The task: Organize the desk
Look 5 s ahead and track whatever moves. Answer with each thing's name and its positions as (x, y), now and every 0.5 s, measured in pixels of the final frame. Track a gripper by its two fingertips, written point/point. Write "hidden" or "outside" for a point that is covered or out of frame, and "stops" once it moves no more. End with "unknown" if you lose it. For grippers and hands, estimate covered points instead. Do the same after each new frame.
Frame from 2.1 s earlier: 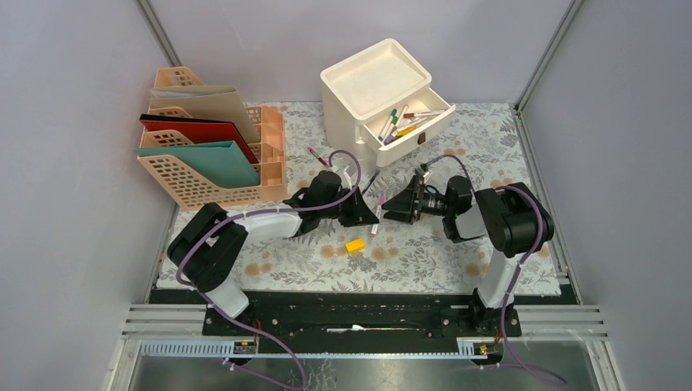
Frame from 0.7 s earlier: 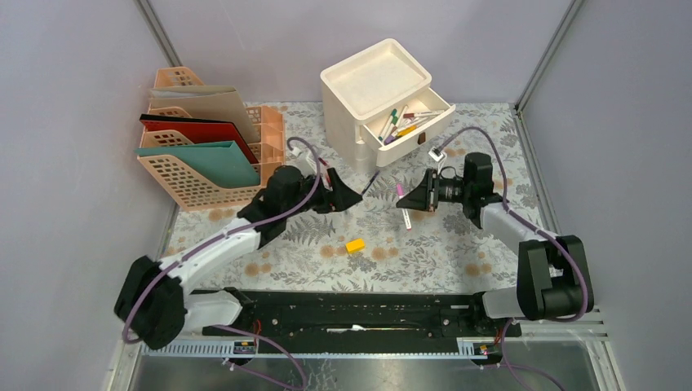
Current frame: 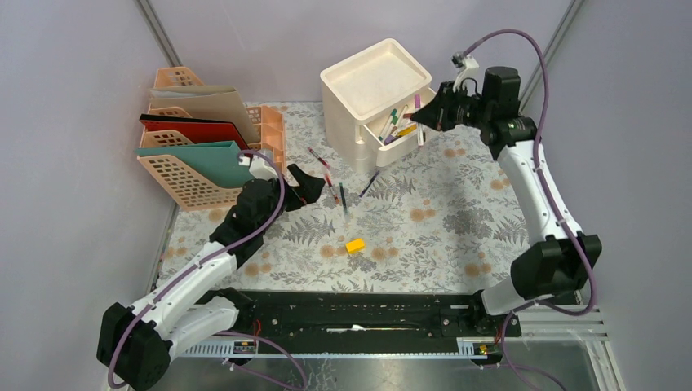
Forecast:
robot's left gripper: (299, 187)/(323, 179) (297, 188)/(320, 178) (301, 189)/(324, 180) (301, 189)/(325, 181) (300, 187)/(324, 180) (299, 187)/(324, 180) (299, 179)/(323, 173) (297, 129)/(325, 130) (293, 111)/(316, 105) (298, 97)/(318, 86) (304, 97)/(323, 85)
robot's right gripper: (414, 116)/(415, 116) (417, 107)/(418, 108) (412, 106)/(418, 111) (409, 110)/(419, 109) (417, 127)/(425, 117) (418, 133)/(426, 125) (419, 138)/(427, 129) (421, 128)/(431, 115) (413, 122)/(425, 107) (410, 92)/(425, 77) (411, 88)/(427, 75)

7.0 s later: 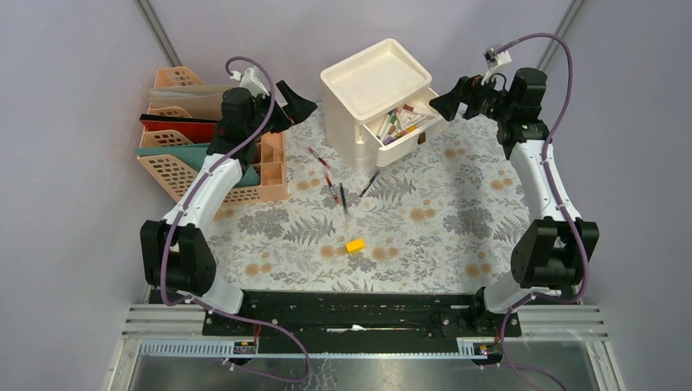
robot's left gripper: (294, 114)/(314, 104) (306, 117)/(329, 110) (314, 122)/(340, 115) (312, 127)/(337, 120) (306, 128)/(332, 121) (306, 129)/(332, 122) (315, 126)/(339, 117) (297, 85)/(320, 75) (316, 84)/(338, 76) (321, 91)/(343, 84) (316, 89)/(340, 82)
robot's right gripper: (431, 101)/(451, 94) (431, 107)/(450, 111) (411, 106)/(436, 117) (418, 118)/(441, 133) (416, 127)/(427, 138) (432, 140)/(436, 144) (433, 135)/(438, 138) (429, 116)/(434, 119) (424, 104)/(430, 106) (422, 100)/(427, 101) (422, 99)/(427, 100)

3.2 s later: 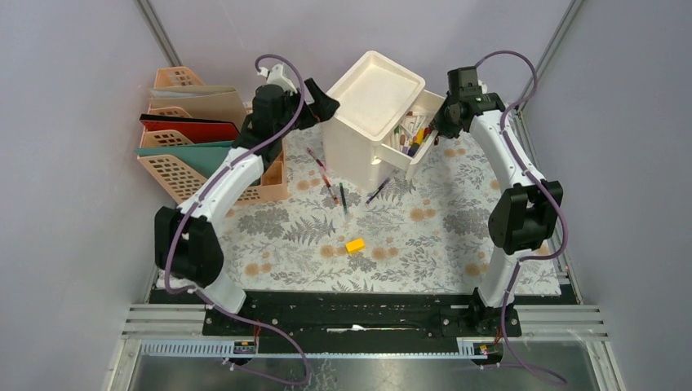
robot's left gripper: (312, 112)/(336, 102) (307, 74)/(330, 67) (321, 89)/(343, 81) (318, 91)/(341, 84) (317, 84)/(340, 75) (318, 86)/(339, 79) (328, 77)/(332, 76) stops
robot's right gripper: (432, 129)/(437, 132) (426, 108)/(431, 110) (424, 102)/(429, 104) (421, 99)/(426, 100) (422, 98)/(427, 100) (421, 97)/(426, 98) (419, 94)/(424, 96) (421, 94)/(426, 95) (425, 97)/(430, 98) (436, 98)/(441, 99) (437, 99)/(442, 101)

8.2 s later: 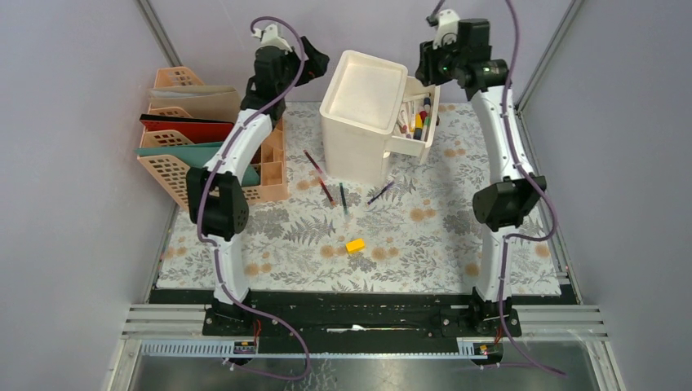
robot's left gripper: (302, 67)/(326, 57) (322, 77)/(342, 68) (328, 91)/(348, 82) (320, 92)/(342, 83) (312, 92)/(335, 82) stops
robot's right gripper: (416, 75)/(426, 71) (410, 95)/(420, 92) (414, 111)/(420, 108) (415, 116)/(421, 112) (413, 120)/(419, 116) (404, 126)/(411, 121) (405, 122)/(414, 116) (408, 120)/(413, 115) (409, 122)/(416, 117) (409, 123)/(413, 120) (410, 118)/(410, 118)

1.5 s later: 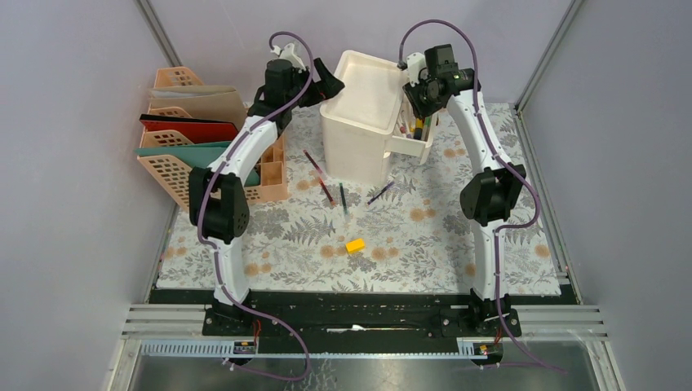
robot's left gripper: (320, 92)/(341, 83) (312, 92)/(335, 83) (310, 90)/(333, 81) stops
robot's right gripper: (415, 116)/(421, 112) (413, 121)/(419, 116) (404, 126)/(411, 121) (405, 122)/(414, 116) (408, 120)/(414, 116) (409, 122)/(415, 117) (409, 123)/(412, 120) (410, 118)/(410, 118) (411, 113)/(415, 111) (409, 122)/(416, 117) (409, 125)/(417, 119)

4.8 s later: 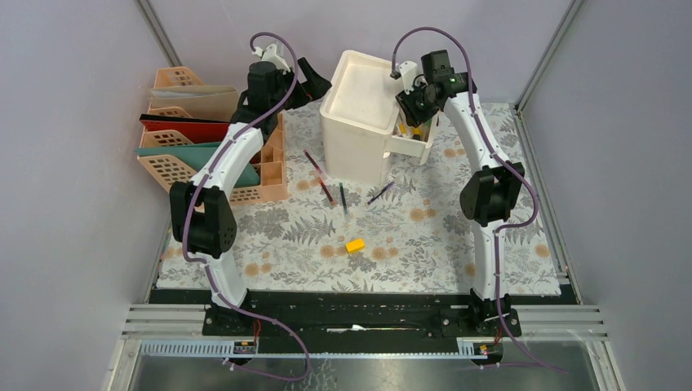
yellow highlighter: (416, 130) (416, 130) (417, 127) (420, 118) (430, 106) (460, 110) (465, 187) (464, 196) (463, 194) (461, 192) (451, 180)
robot's right gripper: (409, 124)/(417, 118) (410, 126)/(414, 122) (410, 122)/(412, 120) (412, 111)/(414, 110) (415, 96)/(417, 94) (454, 92)/(457, 91) (460, 182)/(462, 182) (458, 190)/(460, 191) (460, 170)/(463, 170) (456, 183)/(459, 183) (441, 166)/(462, 168)

